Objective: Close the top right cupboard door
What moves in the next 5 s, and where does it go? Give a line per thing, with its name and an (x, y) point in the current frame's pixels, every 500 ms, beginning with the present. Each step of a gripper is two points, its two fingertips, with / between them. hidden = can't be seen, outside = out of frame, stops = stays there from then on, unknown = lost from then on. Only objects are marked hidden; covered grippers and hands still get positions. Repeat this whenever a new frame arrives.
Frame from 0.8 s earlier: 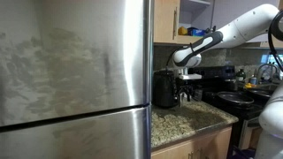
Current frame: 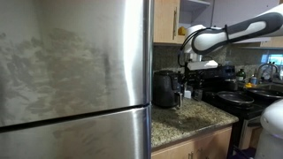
gripper: (197, 88)/(183, 90) (203, 81)/(188, 81) (222, 75)/(203, 70) (230, 66)/(212, 58) (257, 48)/(240, 37) (277, 31)/(264, 17) outside outside outside outside outside

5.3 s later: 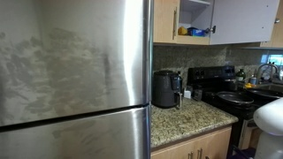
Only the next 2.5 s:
wooden cupboard door: (243, 19) (243, 19) (243, 19) (240, 19) (229, 19) (219, 19)
gripper: outside outside (276, 6)/(281, 6) (267, 5)/(269, 7) (248, 4)/(244, 7) (227, 10)/(223, 8)

